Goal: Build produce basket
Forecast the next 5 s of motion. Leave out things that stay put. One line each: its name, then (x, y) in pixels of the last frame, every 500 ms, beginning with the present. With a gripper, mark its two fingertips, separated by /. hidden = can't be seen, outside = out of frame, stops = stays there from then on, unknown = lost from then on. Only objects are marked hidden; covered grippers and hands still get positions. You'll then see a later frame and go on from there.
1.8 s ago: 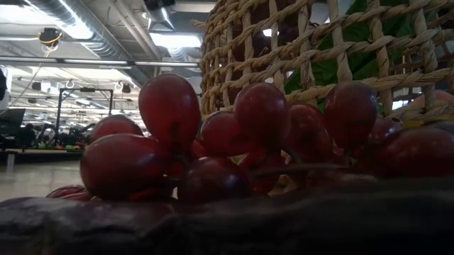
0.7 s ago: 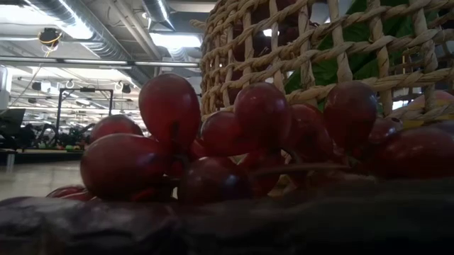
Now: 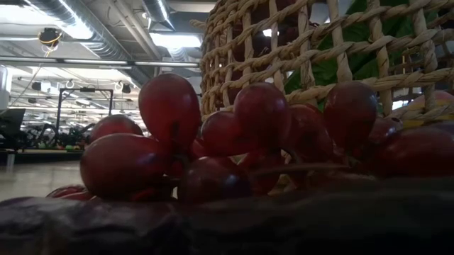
bunch of red grapes: (259, 150) (259, 150) (259, 150) (259, 150) (259, 150) (260, 152) (261, 158) (254, 155) (223, 101) (238, 11) hidden
dark purple eggplant: (241, 224) (241, 224) (241, 224) (241, 224) (241, 224) (245, 225) (255, 228) (262, 231) stops
black robot gripper: outside outside outside outside (278, 129)/(162, 83) (316, 202)/(192, 145) (272, 210)/(192, 161) (226, 197)/(185, 160) (181, 122)/(160, 106) outside outside

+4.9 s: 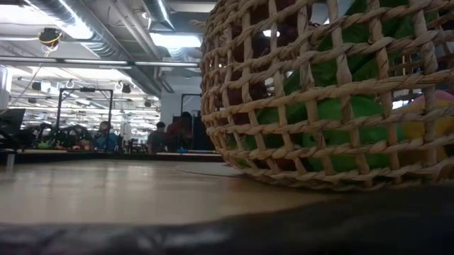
bunch of red grapes: hidden hidden (305, 7) (291, 18) (284, 20) stops

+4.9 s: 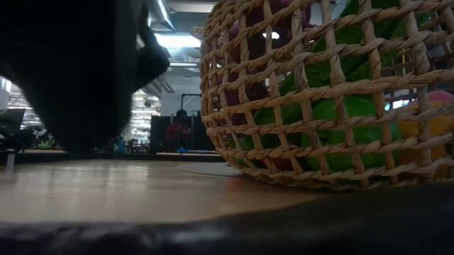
dark purple eggplant: (262, 231) (262, 231) (255, 222) (265, 186) (271, 104) (387, 23) hidden hidden hidden hidden hidden
black robot gripper: (78, 154)/(106, 138) (14, 191)/(124, 181) (21, 244)/(92, 227) (50, 251)/(117, 223) outside outside outside outside outside outside outside

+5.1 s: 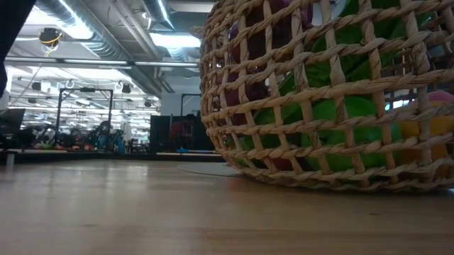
black robot gripper: outside outside outside outside outside (238, 115)/(211, 118) (239, 122)/(213, 124) (239, 121)/(212, 123) (237, 115)/(207, 118) (235, 110)/(203, 113) (239, 127)/(209, 129)

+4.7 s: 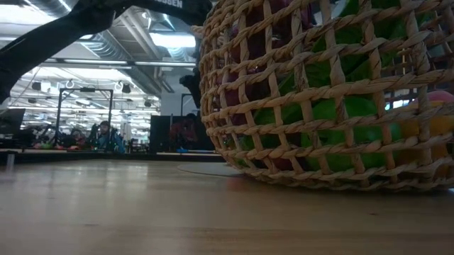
red tomato: hidden hidden hidden hidden hidden (226, 150) (227, 142) hidden (204, 141) (185, 147) (160, 148)
black robot gripper: (234, 108)/(201, 111) (242, 140)/(214, 141) (244, 153)/(221, 153) (243, 154)/(223, 154) (241, 156)/(225, 156) (239, 151)/(224, 151) (236, 138)/(222, 138) (230, 117)/(216, 118) (219, 84)/(206, 86) (208, 63)/(195, 68) (195, 74)/(180, 80)

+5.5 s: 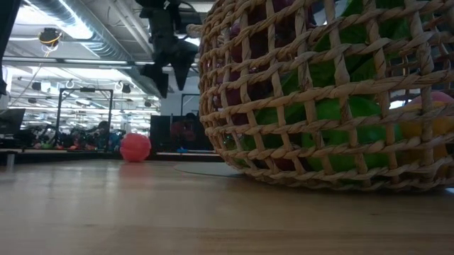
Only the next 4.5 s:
red tomato: (135, 147) (148, 149) (158, 152) (157, 152) (159, 152) (160, 152) (159, 152) (160, 143) (166, 97) (172, 52)
black robot gripper: (181, 91)/(165, 98) (175, 103)/(157, 109) (169, 128)/(153, 132) (165, 141)/(153, 144) (165, 151)/(154, 152) (163, 157)/(154, 156) (163, 157)/(153, 156) (164, 147)/(154, 147) (172, 99)/(160, 102) (179, 50)/(165, 57)

